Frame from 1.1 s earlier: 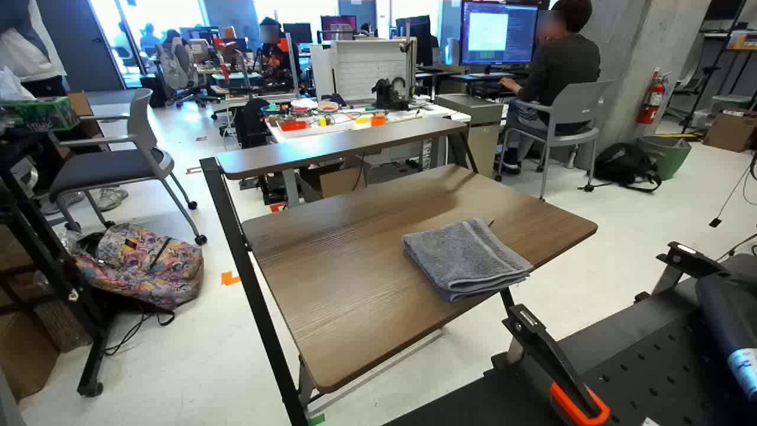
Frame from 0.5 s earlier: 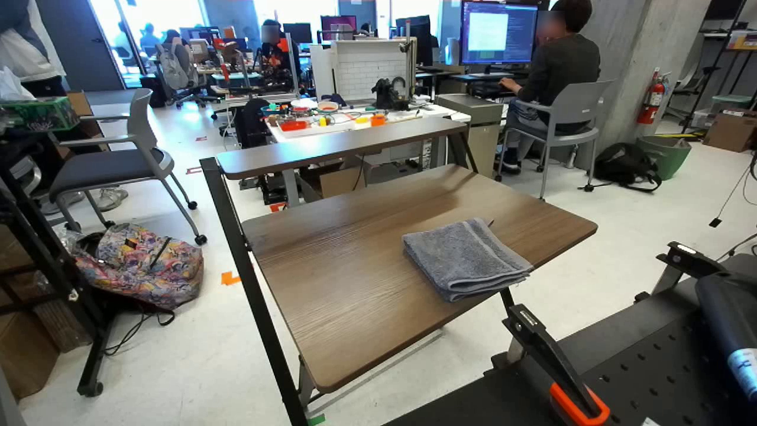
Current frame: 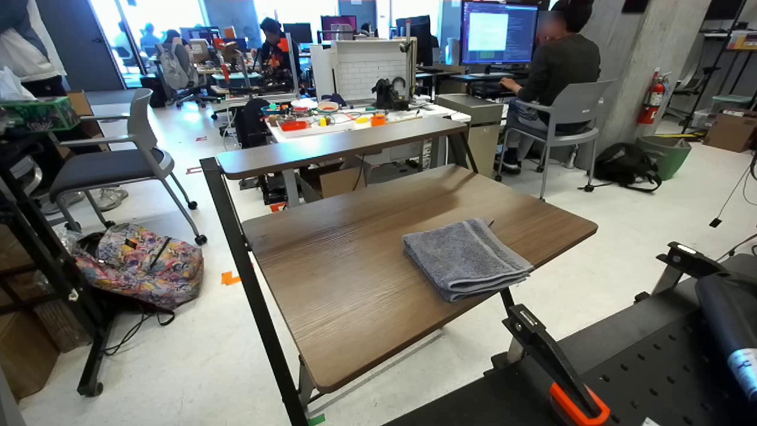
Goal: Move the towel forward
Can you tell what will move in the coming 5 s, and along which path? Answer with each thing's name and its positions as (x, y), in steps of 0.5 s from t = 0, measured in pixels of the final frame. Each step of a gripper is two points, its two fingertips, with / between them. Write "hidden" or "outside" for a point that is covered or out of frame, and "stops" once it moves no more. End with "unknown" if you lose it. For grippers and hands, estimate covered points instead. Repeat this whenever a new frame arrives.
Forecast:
folded gray towel: (466, 257) (466, 257) (466, 257) (466, 257) (466, 257) (464, 249) (460, 232) (458, 227) (458, 227) (468, 226) (479, 225)
gripper: (632, 13)/(584, 8) (549, 132)/(503, 139) (520, 195)/(476, 205) (509, 233)/(467, 244) (494, 244)/(452, 255) (486, 230)/(447, 238) (485, 217)/(446, 221) (481, 200)/(442, 199) (469, 206)/(430, 205) (471, 224)/(430, 225) (489, 213)/(449, 214)

